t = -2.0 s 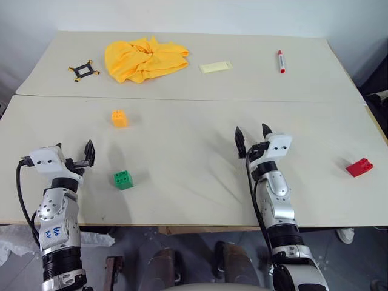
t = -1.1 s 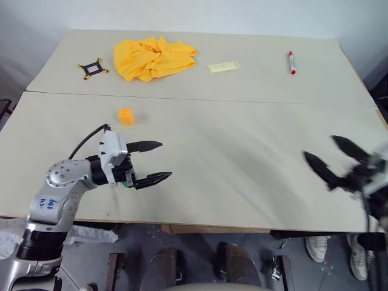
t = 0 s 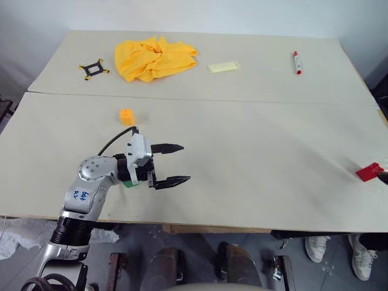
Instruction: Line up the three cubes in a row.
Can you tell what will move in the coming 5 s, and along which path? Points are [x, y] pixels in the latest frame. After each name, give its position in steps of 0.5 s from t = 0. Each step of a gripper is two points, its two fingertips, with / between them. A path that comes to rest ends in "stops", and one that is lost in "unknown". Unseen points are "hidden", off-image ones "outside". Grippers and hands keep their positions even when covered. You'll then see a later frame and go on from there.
red cube: [370, 172] [369, 170] [321, 155] [271, 156] [248, 158] [245, 158] [247, 158] [244, 158] [252, 159] stops
green cube: [130, 178] hidden [127, 179] [128, 179] [127, 179] [125, 180] [128, 178] [125, 179] [153, 150] [211, 150] [209, 156]
left gripper: [184, 147]/[191, 177] [178, 148]/[186, 178] [170, 148]/[178, 177] [162, 148]/[171, 175] [139, 146]/[152, 172] [87, 145]/[108, 165] [71, 180]/[91, 196] [125, 167]/[133, 187] [154, 145]/[161, 159] [213, 145]/[213, 158] [210, 151]/[210, 164]
right gripper: [377, 175]/[387, 155] [355, 175]/[367, 164] [314, 160]/[319, 148] [267, 162]/[268, 147] [248, 166]/[248, 147] [255, 172]/[253, 142] [251, 181]/[258, 153] [240, 204]/[239, 169] [247, 200]/[252, 165] [269, 187]/[283, 158] [263, 190]/[279, 161]

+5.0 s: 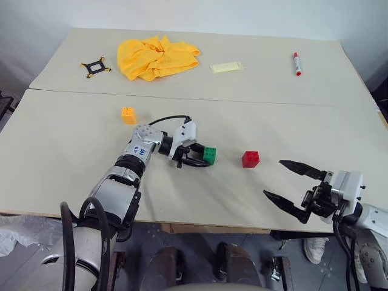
orange cube: [129, 115] [124, 117] [129, 116] [131, 115] [127, 117] [133, 133] [160, 151] [172, 156] [172, 156] [172, 153] [167, 154]
left gripper: [210, 151]/[210, 164] [164, 142]/[169, 163] [66, 156]/[94, 163] [89, 132]/[114, 132] [113, 119]/[132, 119] [138, 130]/[145, 140] [167, 147]/[168, 160] [178, 151]/[179, 165] [176, 144]/[176, 164] [174, 141]/[176, 161] [136, 139]/[139, 160]
right gripper: [263, 190]/[279, 161] [245, 181]/[258, 151] [230, 167]/[241, 136] [231, 161]/[243, 132] [228, 162]/[243, 133] [234, 167]/[249, 139] [240, 174]/[254, 145] [242, 181]/[257, 152] [241, 180]/[255, 150] [239, 178]/[253, 149] [264, 173]/[272, 145]

